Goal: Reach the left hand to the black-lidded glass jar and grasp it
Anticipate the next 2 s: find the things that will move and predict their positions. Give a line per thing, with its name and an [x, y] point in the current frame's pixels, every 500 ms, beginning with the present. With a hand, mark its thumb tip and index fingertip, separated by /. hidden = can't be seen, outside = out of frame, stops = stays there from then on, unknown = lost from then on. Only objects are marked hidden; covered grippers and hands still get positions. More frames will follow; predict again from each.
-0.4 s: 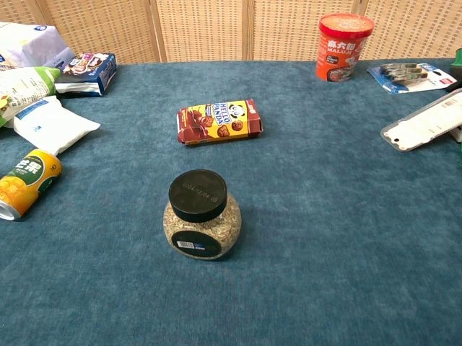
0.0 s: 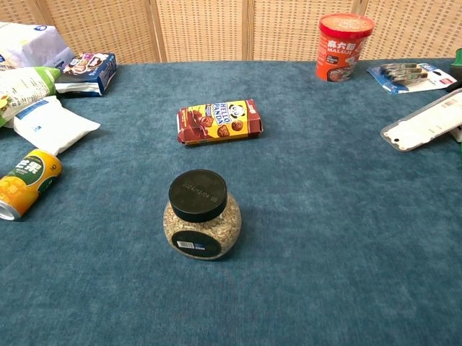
black-lidded glass jar: [202, 215] [202, 215] [202, 215] [202, 208] [202, 179]
left robot hand: outside [0, 220]/[48, 125] [133, 241]/[180, 143] [186, 240]/[221, 154] [198, 205]/[216, 138]

